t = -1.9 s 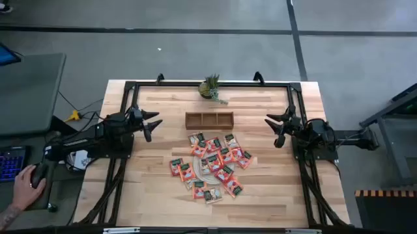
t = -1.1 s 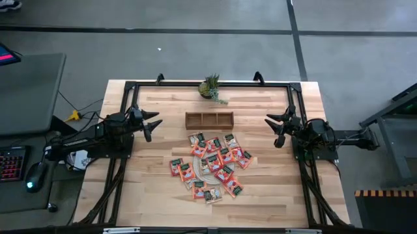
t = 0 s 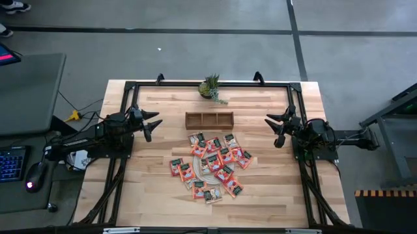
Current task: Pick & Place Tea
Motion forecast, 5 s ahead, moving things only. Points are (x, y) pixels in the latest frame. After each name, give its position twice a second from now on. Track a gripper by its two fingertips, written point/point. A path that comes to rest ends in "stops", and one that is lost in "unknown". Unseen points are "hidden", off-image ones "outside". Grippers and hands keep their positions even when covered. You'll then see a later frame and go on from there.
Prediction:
robot's left gripper: (160, 114)/(163, 120) (160, 115)/(163, 122) (161, 114)/(163, 119) (160, 111)/(162, 116) (159, 109)/(160, 114) (158, 111)/(161, 115) (159, 134)/(162, 136) (161, 144)/(163, 148) (165, 152)/(168, 156) (167, 155)/(171, 159) (167, 159)/(172, 162)
robot's right gripper: (265, 119)/(266, 115) (265, 119)/(266, 115) (265, 119)/(266, 115) (268, 114)/(270, 111) (272, 108)/(274, 105) (273, 99)/(276, 96) (266, 114)/(268, 112) (264, 120)/(266, 117) stops

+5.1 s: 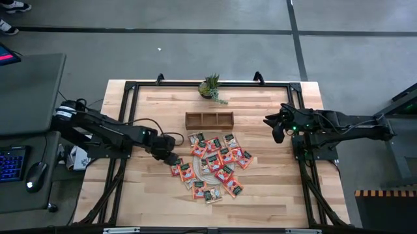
red tea packet: (177, 167) (177, 168) (177, 168) (178, 168) (178, 163) (178, 153) (184, 138) (188, 121) (191, 112) stops
robot's left gripper: (168, 161)/(173, 164) (170, 164)/(176, 166) (170, 165)/(173, 166) (171, 165)/(171, 165) (170, 159)/(170, 159) (172, 150)/(172, 150) (178, 134)/(178, 134) (182, 119)/(182, 119) (185, 106)/(185, 106) (190, 106)/(190, 106) (191, 108)/(191, 108)

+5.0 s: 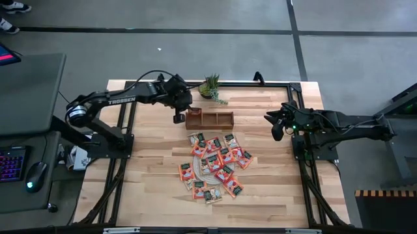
robot's left gripper: (191, 108)/(191, 108) (190, 109)/(190, 109) (192, 108)/(192, 108) (191, 111)/(191, 111) (191, 111)/(191, 111) (191, 109)/(191, 111) (189, 103)/(191, 110) (184, 95)/(187, 101) (181, 102)/(183, 109) (169, 103)/(171, 109) (167, 112)/(168, 116)
robot's right gripper: (264, 116)/(266, 113) (264, 116)/(266, 113) (264, 116)/(266, 113) (264, 116)/(266, 113) (264, 116)/(266, 113) (264, 117)/(266, 113) (259, 124)/(260, 121) (246, 137)/(251, 133) (226, 143)/(232, 140) (220, 141)/(225, 139) (220, 139)/(226, 137)

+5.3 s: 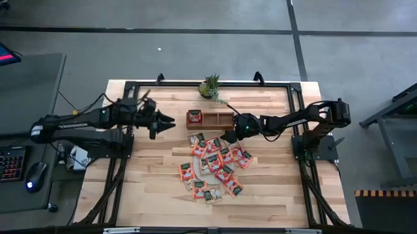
red tea packet: (213, 145) (213, 145) (213, 145) (213, 145) (213, 145) (213, 145) (212, 143) (215, 137) (219, 120) (215, 104) (205, 104)
robot's right gripper: (220, 138)/(226, 136) (220, 140)/(226, 138) (213, 143)/(219, 141) (213, 144)/(219, 141) (215, 143)/(218, 142) (216, 142)/(217, 142) (216, 142)/(216, 142) (218, 134)/(218, 134) (224, 118)/(224, 118) (221, 96)/(221, 96) (206, 102)/(206, 102)

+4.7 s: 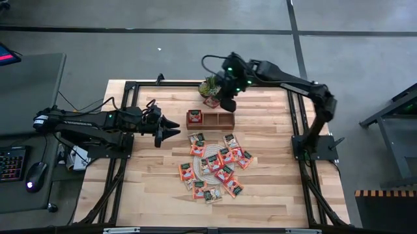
red tea packet: (212, 101) (201, 107) (196, 113) (194, 116) stops
robot's left gripper: (180, 126)/(181, 132) (171, 121)/(172, 127) (166, 121)/(167, 126) stops
robot's right gripper: (215, 98)/(215, 98) (203, 104)/(203, 104) (197, 109)/(197, 109) (197, 112)/(197, 112) (199, 111)/(199, 111) (199, 113)/(199, 113) (199, 113)/(199, 113) (199, 112)/(199, 112) (199, 111)/(199, 111) stops

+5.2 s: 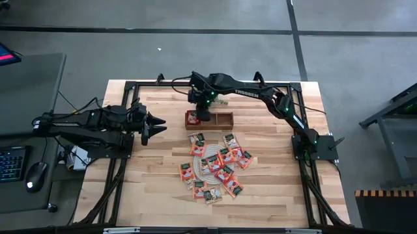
robot's right gripper: (196, 114)/(196, 110) (190, 114)/(190, 114) (192, 116)/(192, 116) (193, 118)/(193, 118) (195, 121)/(195, 121) (198, 117)/(198, 117) (198, 117)/(198, 117) (196, 114)/(196, 114) (203, 115)/(203, 115) (206, 116)/(206, 116) (215, 108)/(215, 108)

